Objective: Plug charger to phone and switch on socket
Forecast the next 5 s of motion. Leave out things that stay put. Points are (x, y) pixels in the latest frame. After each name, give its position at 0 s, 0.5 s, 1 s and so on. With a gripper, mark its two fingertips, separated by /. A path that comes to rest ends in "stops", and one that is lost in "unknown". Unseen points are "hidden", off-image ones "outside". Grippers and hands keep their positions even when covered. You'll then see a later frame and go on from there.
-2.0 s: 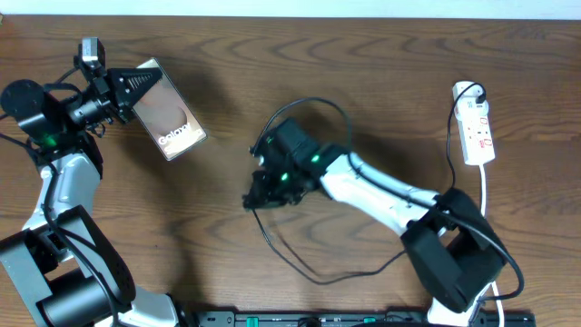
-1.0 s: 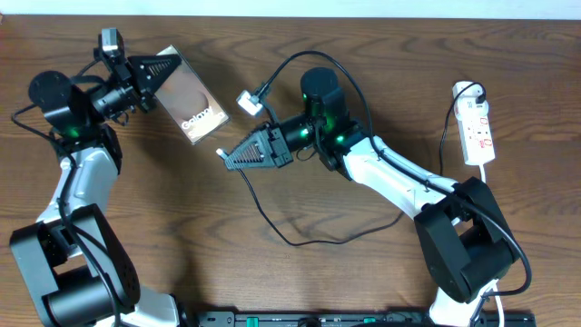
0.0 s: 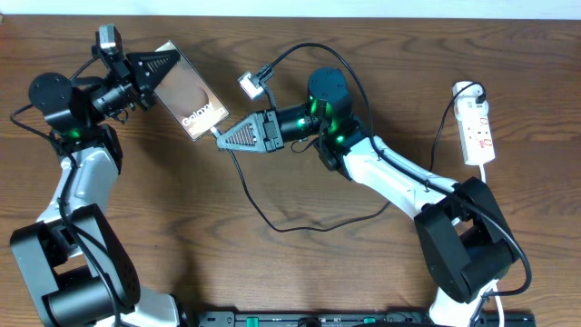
Galaxy smartphone: (188, 90) (188, 90) (187, 89) (187, 89) (186, 89) (186, 88) (189, 91) (194, 97) (197, 99) (200, 106) (204, 116)
robot's left gripper: (179, 56)/(179, 55) (179, 56)/(179, 55) (178, 56)/(178, 55) (178, 55)/(177, 54) (178, 56)/(178, 55) (176, 55)/(176, 54) (179, 54)/(178, 53) (193, 62)/(193, 61) (194, 64)/(194, 63) (197, 69)/(196, 68) (201, 84)/(200, 83)
robot's right gripper: (220, 142)/(220, 142) (220, 142)/(220, 142) (219, 140)/(219, 140) (220, 140)/(220, 140) (219, 138)/(219, 138) (218, 133)/(218, 133) (218, 131)/(218, 131) (213, 118)/(219, 123) (238, 93)/(243, 102) (272, 112)/(285, 125) (287, 139)/(314, 143)

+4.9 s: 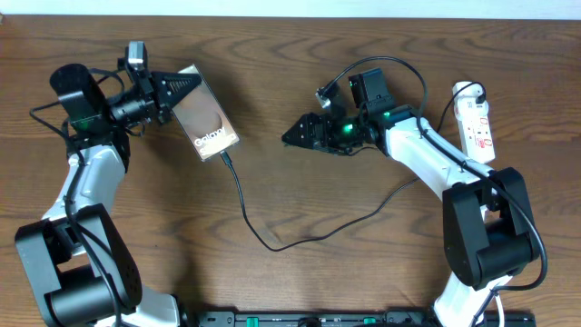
Galaxy smartphone: (202, 113) (209, 135) (222, 154) (230, 164) (230, 168) (229, 171) (227, 174) (225, 177) (224, 182) (229, 179) (235, 177)
black charging cable: (374, 213) (379, 229) (389, 245) (393, 251) (393, 252) (394, 252) (394, 252) (394, 252) (396, 254) stops
robot's left gripper: (200, 80)/(200, 79) (203, 106)/(204, 105) (220, 130)/(221, 129) (228, 144)/(229, 143) (226, 149)/(226, 148) (223, 153)/(225, 150) (222, 153)/(226, 148) (218, 160)/(226, 148) (211, 167)/(222, 153) (210, 169)/(222, 154) (206, 171)/(223, 152)
robot's right gripper: (284, 138)/(309, 144) (292, 137)/(322, 139) stops

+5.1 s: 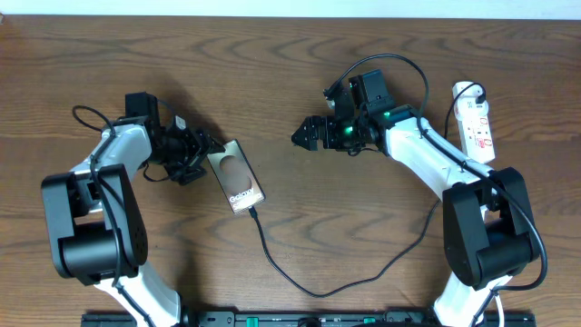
robot's left gripper: (203, 173)/(222, 152) (166, 180)/(194, 163) (177, 144)/(222, 143) stops
robot's right gripper: (294, 138)/(324, 140) (294, 139)/(324, 141) (306, 146)/(339, 149) (471, 45)/(519, 59) (516, 87)/(558, 97) (484, 109)/(520, 116) (470, 110)/(503, 117) (468, 103)/(501, 111) (454, 109)/(486, 116) stops

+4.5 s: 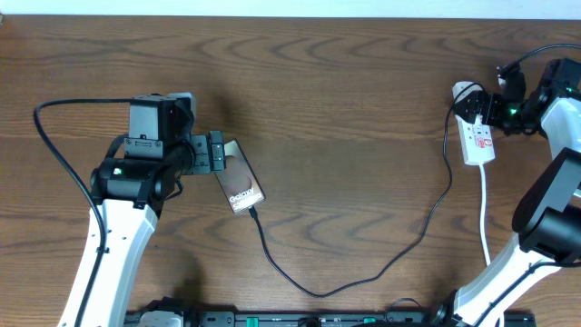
robot's left gripper: (177, 144)/(222, 143) (177, 144)/(222, 143) (177, 144)/(222, 143) (177, 144)/(222, 143) (177, 144)/(222, 143) (177, 144)/(222, 143) (177, 144)/(222, 143) (177, 145)/(222, 143) (168, 159)/(216, 159) (162, 169)/(211, 174) (156, 174)/(207, 181)
robot's right gripper: (455, 107)/(486, 115) (453, 110)/(483, 118) (453, 108)/(482, 117) (453, 109)/(481, 120) (502, 108)/(540, 126) (544, 67)/outside stops

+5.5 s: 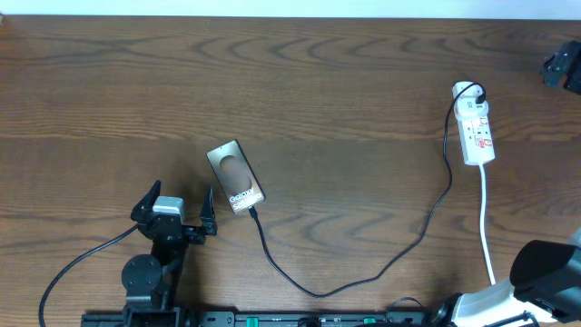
robot's right gripper: (547, 65)/outside (547, 65)/outside (547, 65)/outside (551, 66)/outside (484, 48)/(539, 52) (434, 125)/(489, 119) (421, 179)/(472, 175) (430, 185)/(480, 186) stops

